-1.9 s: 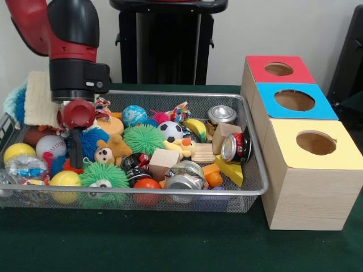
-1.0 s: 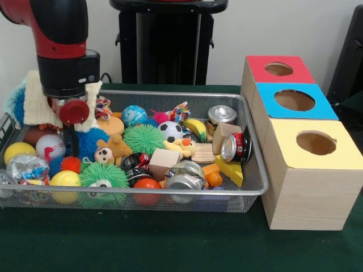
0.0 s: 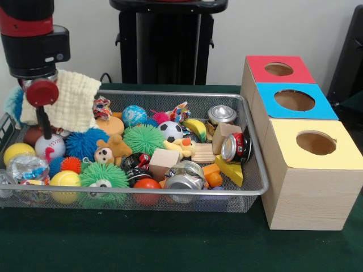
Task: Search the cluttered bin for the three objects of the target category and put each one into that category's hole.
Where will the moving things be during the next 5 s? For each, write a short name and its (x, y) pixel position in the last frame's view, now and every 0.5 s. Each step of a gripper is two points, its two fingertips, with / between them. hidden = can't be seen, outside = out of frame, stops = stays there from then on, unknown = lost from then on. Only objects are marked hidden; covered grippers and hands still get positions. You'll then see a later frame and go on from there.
cream quilted cloth: (59, 101) (60, 100) (60, 100) (60, 100) (66, 102) (67, 102) (66, 103) (66, 105) (65, 106) (67, 107) (80, 104)
gripper: (48, 135)/(42, 126) (22, 129)/(17, 120) outside outside (4, 121)/(6, 117) (20, 126)/(22, 122) (14, 129)/(17, 126) (16, 134)/(19, 131) (15, 138)/(18, 135) (8, 139)/(12, 136) (31, 131)/(34, 131)

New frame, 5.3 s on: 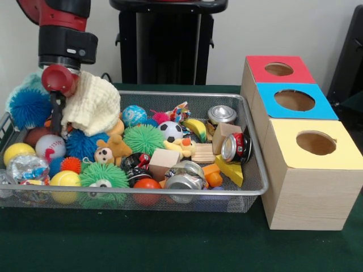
cream quilted cloth: (91, 104) (97, 108) (101, 111) (96, 109) (91, 105) (89, 105) (88, 107) stops
gripper: (56, 131)/(58, 131) (79, 137)/(80, 137) (79, 146)/(79, 147) (67, 142)/(68, 143) (39, 131)/(42, 132) (33, 130)/(37, 131) (31, 140)/(34, 142) (27, 147)/(29, 150) (28, 149)/(29, 153) (30, 153)/(31, 158) (35, 159)/(37, 163)

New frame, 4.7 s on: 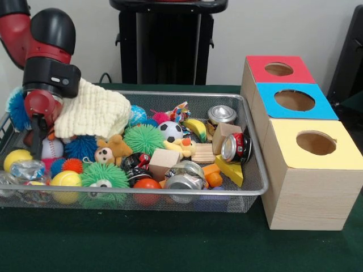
white baseball: (49, 149) (48, 148) (48, 149) (48, 151) (49, 153) (48, 153) (47, 154) stops
crushed clear plastic bottle: (28, 172) (26, 173) (26, 175) (25, 178) (27, 180) (26, 180) (25, 181) (25, 181) stops
gripper: (35, 156)/(37, 161) (31, 159)/(33, 163) (29, 160)/(32, 164) (32, 170)/(35, 173) (33, 173)/(36, 177) (31, 175)/(34, 179) (30, 176)/(35, 181) (30, 176)/(35, 181) (33, 181)/(33, 185) (33, 183)/(30, 185) (31, 182)/(28, 184)

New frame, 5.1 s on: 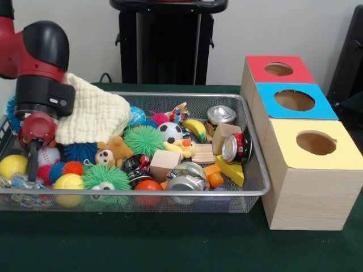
white baseball: (46, 157) (46, 157) (43, 156) (39, 156) (36, 155) (30, 153) stops
crushed clear plastic bottle: (27, 184) (27, 183) (26, 182) (25, 178) (29, 172) (32, 172) stops
gripper: (31, 182)/(28, 183) (30, 180)/(26, 181) (29, 179)/(24, 181) (21, 175)/(14, 177) (22, 178)/(8, 184) outside outside outside (18, 145)/(18, 145) (11, 138)/(11, 138) (28, 141)/(28, 141)

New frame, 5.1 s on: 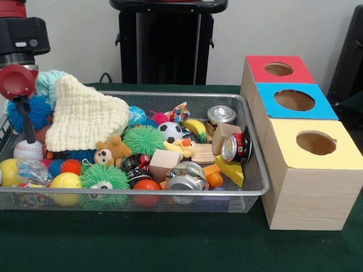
gripper: (32, 142)/(32, 142) (51, 147)/(51, 147) (59, 153)/(59, 153) (58, 135)/(58, 135) (69, 102)/(69, 102) (41, 86)/(41, 86) outside outside outside (21, 92)/(21, 92) (13, 95)/(13, 95)

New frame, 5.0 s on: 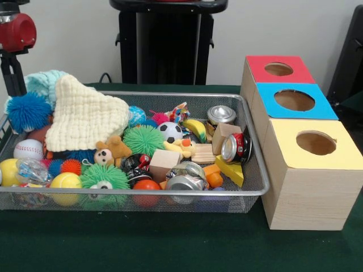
gripper: (13, 95)/(13, 95) outside outside outside (43, 81)/(16, 86) (77, 88)/(51, 94) (74, 91)/(48, 97) (50, 90)/(24, 95) (49, 98)/(23, 102) (33, 99)/(7, 102) outside

